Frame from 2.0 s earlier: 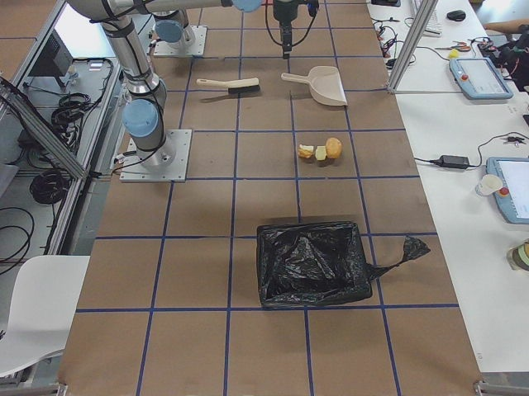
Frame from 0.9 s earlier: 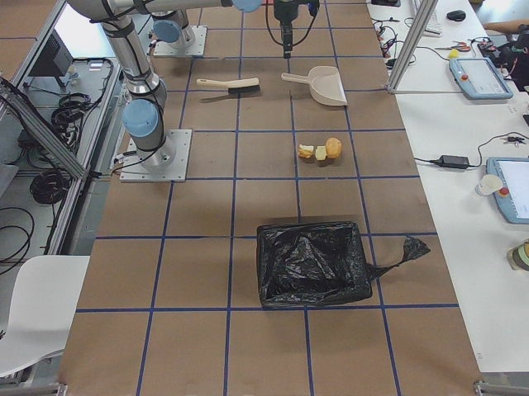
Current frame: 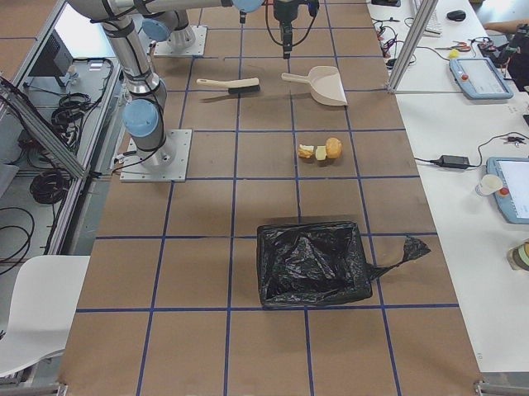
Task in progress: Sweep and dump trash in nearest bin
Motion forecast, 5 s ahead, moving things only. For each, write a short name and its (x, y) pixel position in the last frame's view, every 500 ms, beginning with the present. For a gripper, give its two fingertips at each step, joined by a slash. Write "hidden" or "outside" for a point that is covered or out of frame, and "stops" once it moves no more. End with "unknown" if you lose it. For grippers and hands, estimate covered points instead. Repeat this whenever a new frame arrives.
cream hand brush with black bristles: (232, 85) (232, 85) (232, 85) (232, 85) (232, 85) (232, 85) (232, 85) (232, 85) (232, 85) (235, 78) (237, 71)
robot's left gripper: (243, 13)/(243, 23) (239, 29)/(240, 40) (229, 44)/(231, 56) (223, 58)/(224, 70) (222, 72)/(222, 84) (217, 75)/(218, 88) (213, 77)/(214, 90) (211, 78)/(213, 90) (212, 81)/(213, 89) (214, 82)/(215, 86) (216, 72)/(216, 75)

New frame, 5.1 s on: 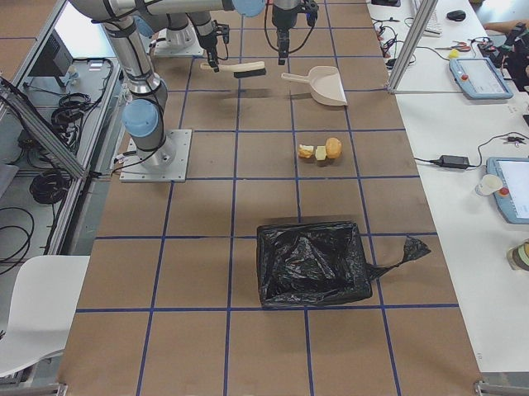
cream hand brush with black bristles: (238, 68) hidden hidden hidden hidden (273, 27) (273, 27) (273, 27) (274, 28) (275, 29) (286, 42)
beige dustpan: (323, 85) (323, 85) (323, 85) (323, 85) (323, 85) (323, 85) (323, 85) (323, 85) (328, 85) (333, 86) (332, 98)
robot's left gripper: (218, 67)/(217, 71) (231, 47)/(231, 51) (248, 31)/(249, 35) (254, 27)/(254, 30) (253, 26)/(254, 29) (253, 26)/(254, 29) (253, 26)/(254, 29) (253, 26)/(254, 29) (253, 27)/(253, 30) (253, 27)/(253, 30) (260, 30)/(260, 33)
robot's right gripper: (280, 47)/(281, 64) (276, 50)/(278, 67) (278, 55)/(280, 71) (285, 53)/(288, 68) (289, 65)/(292, 79) (291, 74)/(293, 87) (292, 75)/(295, 88) (294, 76)/(296, 86) (296, 79)/(297, 84) (303, 76)/(304, 81) (304, 86)/(307, 91)

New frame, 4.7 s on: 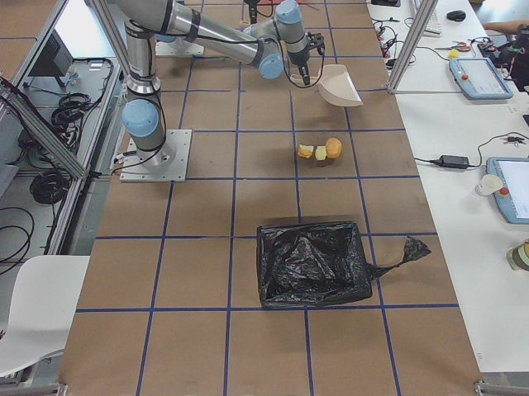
cream hand brush with black bristles: (275, 30) (293, 51) (312, 72) (317, 94) (323, 116) (309, 129) (297, 140) (293, 146) (295, 143) (302, 133) (311, 126)
beige dustpan: (335, 86) (330, 107) (325, 128) (318, 154) (312, 180) (314, 179) (317, 178) (322, 177) (325, 176) stops
robot's left gripper: (254, 27)/(254, 31) (269, 38)/(268, 41) (286, 67)/(286, 71) (295, 92)/(295, 96) (301, 110)/(301, 114) (289, 124)/(289, 128) (273, 136)/(272, 141) (272, 142)/(271, 146) (271, 142)/(270, 147) (268, 134)/(267, 138) (291, 116)/(291, 120)
robot's right gripper: (306, 79)/(307, 84) (300, 89)/(303, 95) (296, 126)/(302, 132) (308, 177)/(317, 180) (315, 204)/(324, 204) (316, 204)/(325, 204) (320, 205)/(328, 205) (323, 205)/(332, 205) (324, 202)/(333, 202) stops

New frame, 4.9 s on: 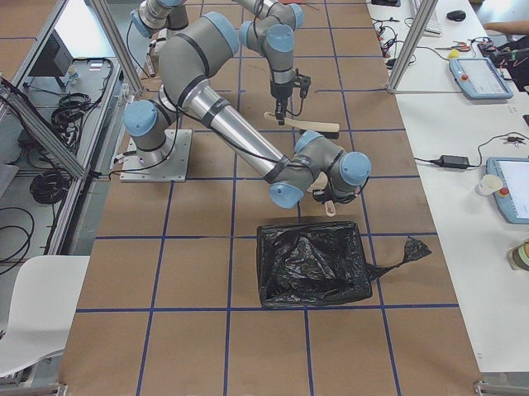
cream hand brush with black bristles: (308, 125) (320, 126) (321, 130) (320, 134) (319, 126) (317, 111) (315, 95) (298, 84) (276, 74) (257, 66) (254, 73)
beige dustpan: (326, 175) (327, 173) (327, 172) (327, 172) (328, 171) (328, 169) (329, 167) (329, 170) (330, 176) (329, 187) (322, 228)
round orange bread roll: hidden hidden hidden hidden hidden hidden (338, 152) (338, 163) (338, 178) (336, 196) (328, 228)
robot's left gripper: (284, 119)/(283, 124) (300, 118)/(299, 123) (300, 130)/(300, 134) (298, 132)/(297, 137) (291, 137)/(290, 141) (284, 132)/(282, 137) (289, 96)/(288, 100) (280, 70)/(280, 74) (255, 57)/(255, 61) (233, 60)/(233, 64) (227, 71)/(226, 74)
robot's right gripper: (324, 201)/(332, 201) (324, 199)/(332, 199) (324, 199)/(332, 199) (324, 198)/(332, 198) (324, 199)/(332, 199) (323, 199)/(332, 199) (323, 197)/(332, 197) (322, 182)/(331, 183) (318, 186)/(328, 189) (305, 225)/(315, 229) (287, 281)/(298, 286)

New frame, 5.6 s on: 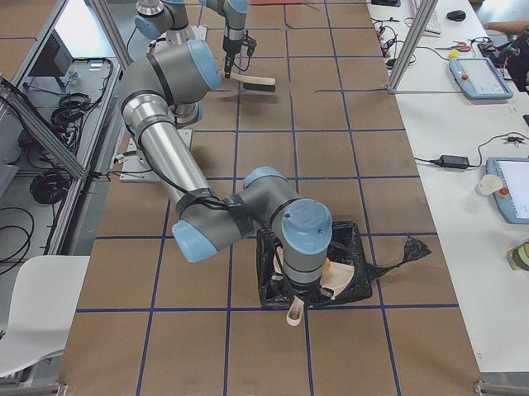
cream hand brush with black bristles: (251, 81) (249, 80) (247, 80) hidden hidden hidden hidden (230, 80) (229, 83) (228, 86) (227, 87)
beige dustpan: (312, 276) (311, 275) (312, 260) (318, 211) (323, 162) (328, 132) (332, 128) (335, 125) (337, 123) (339, 120) (340, 112)
round orange bread roll: (318, 264) (325, 255) (330, 248) stops
robot's left gripper: (228, 74)/(227, 77) (227, 74)/(227, 77) (226, 74)/(225, 78) (226, 74)/(225, 78) (220, 71)/(220, 75) (213, 71)/(212, 74) (210, 75)/(210, 78) (210, 75)/(210, 78) (212, 71)/(210, 80) (218, 65)/(216, 76) (241, 44)/(237, 55)
robot's right gripper: (293, 305)/(306, 309) (304, 302)/(316, 304) (299, 276)/(312, 278) (285, 193)/(297, 197) (287, 146)/(295, 152) (303, 122)/(310, 126) (307, 119)/(313, 123) (308, 121)/(315, 125) (309, 121)/(315, 125) (310, 120)/(316, 124) (312, 104)/(315, 110)

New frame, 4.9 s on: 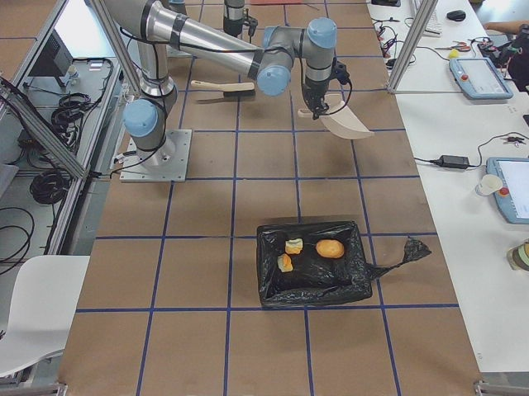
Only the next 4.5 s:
beige dustpan: (341, 119) (339, 94) (330, 83) (326, 82) (324, 86) stops
robot's left gripper: (233, 51)/(230, 62) (258, 21)/(255, 32) outside outside outside outside outside outside outside outside
robot's right gripper: (312, 111)/(316, 117) (311, 86)/(313, 91) (303, 72)/(305, 77) (297, 73)/(298, 77) (297, 75)/(298, 80) (297, 76)/(298, 80) (297, 71)/(299, 83) (301, 64)/(303, 78) (290, 49)/(290, 66) (285, 49)/(284, 65)

